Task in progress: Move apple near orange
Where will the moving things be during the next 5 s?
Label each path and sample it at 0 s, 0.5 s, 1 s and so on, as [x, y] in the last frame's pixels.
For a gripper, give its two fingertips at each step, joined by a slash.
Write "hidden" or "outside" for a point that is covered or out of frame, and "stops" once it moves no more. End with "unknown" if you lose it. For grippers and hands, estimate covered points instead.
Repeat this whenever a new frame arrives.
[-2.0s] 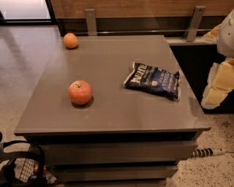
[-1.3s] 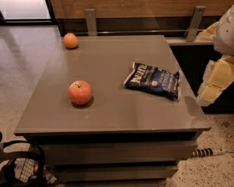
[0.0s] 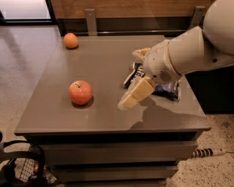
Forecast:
robot gripper: [121, 107]/[133, 53] [107, 107]/[122, 56] [101, 107]/[116, 57] [92, 108]/[107, 58] [85, 108]/[100, 60] [83, 109]/[97, 64] [81, 113]/[94, 70] [75, 107]/[83, 76] [73, 102]/[80, 79] stops

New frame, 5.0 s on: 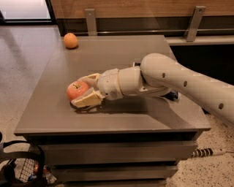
red apple: [79, 93] [88, 68] [95, 47] [105, 35] [112, 27] [110, 29] [108, 32] [106, 36] [104, 40] [101, 43] [100, 44]
robot gripper: [72, 102]/[78, 80] [80, 76]/[87, 56] [87, 52]/[95, 36] [96, 38]/[105, 25] [103, 28]/[112, 19] [101, 30]/[110, 22] [99, 33]/[108, 24] [97, 37]/[106, 29] [95, 41]/[104, 34] [93, 43]/[102, 36] [92, 44]/[101, 37]

